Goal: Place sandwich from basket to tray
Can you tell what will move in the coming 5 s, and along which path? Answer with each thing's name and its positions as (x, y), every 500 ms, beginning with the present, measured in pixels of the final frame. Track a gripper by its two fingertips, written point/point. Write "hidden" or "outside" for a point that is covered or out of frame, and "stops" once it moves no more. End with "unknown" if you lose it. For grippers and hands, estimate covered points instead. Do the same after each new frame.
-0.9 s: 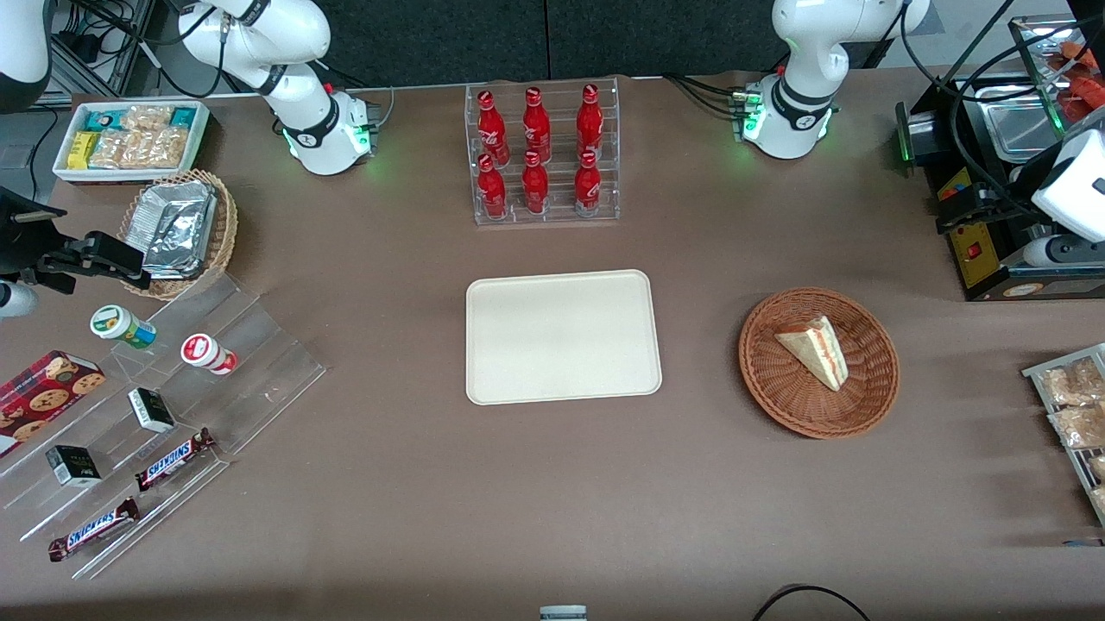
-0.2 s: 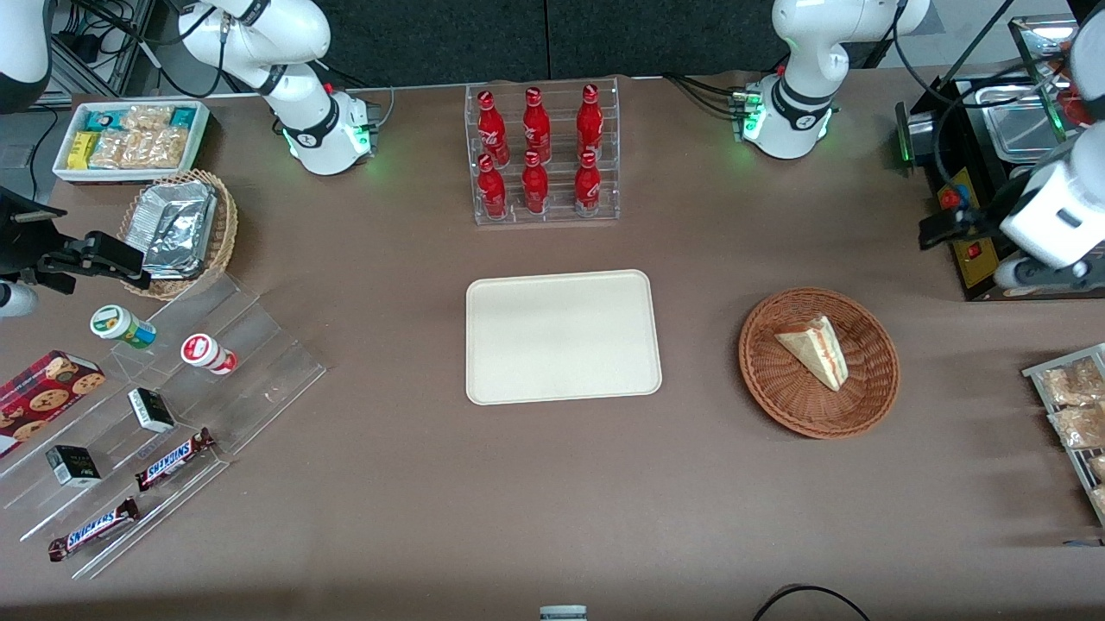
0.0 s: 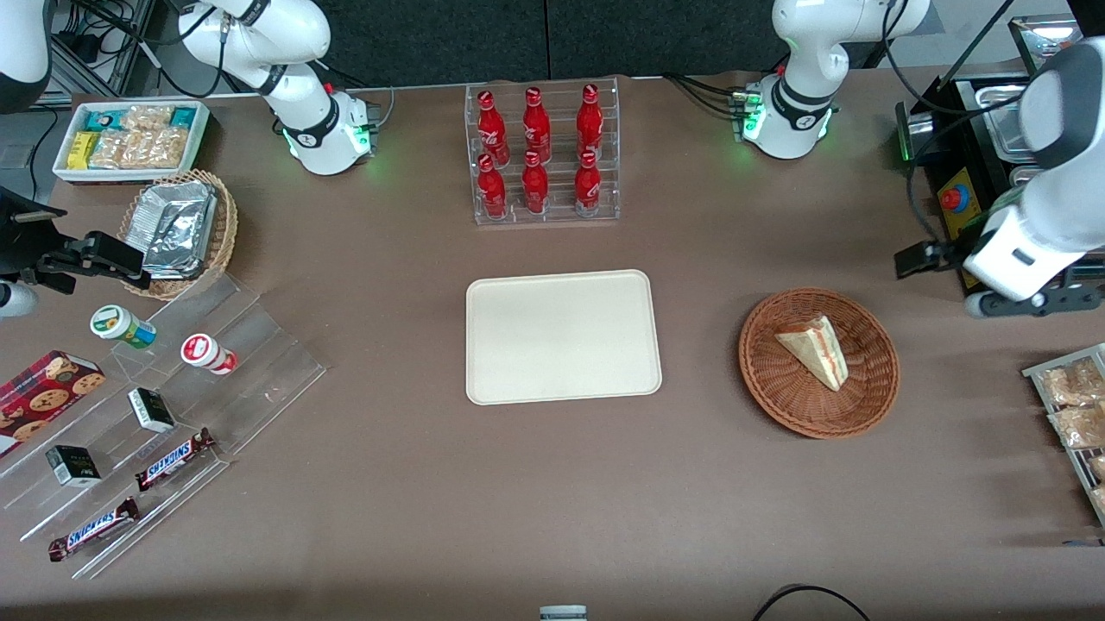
triangular sandwich: (817, 350) (817, 350) (817, 350) (817, 350) (817, 350) (817, 350) (820, 354) (824, 359) (779, 356) (702, 351) (620, 347)
gripper: (901, 272)/(964, 267) (843, 313)/(895, 294) (820, 332)/(860, 308) (812, 348)/(848, 322) (805, 354)/(838, 326) (798, 347)/(828, 322) (809, 337)/(820, 328) (821, 342)/(828, 336) (781, 337)/(789, 332) (689, 321)/(698, 318) (611, 321)/(620, 320)

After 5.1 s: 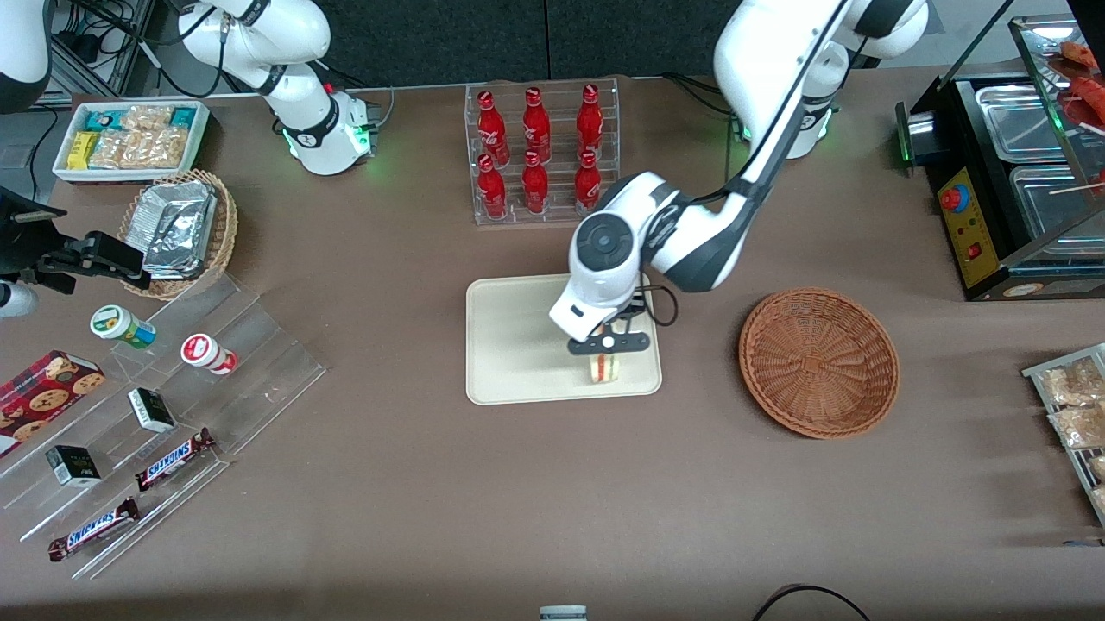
triangular sandwich: (603, 347) (585, 339) (567, 331) stops
gripper: (601, 322)/(610, 321) (570, 312)/(579, 311) (561, 309)/(569, 308) (559, 309)/(566, 308) (547, 313)/(578, 310) (534, 320)/(580, 316) (559, 336)/(609, 334) (643, 349)/(698, 350) (733, 354)/(791, 358) (779, 332)/(839, 338) (832, 275)/(894, 275)

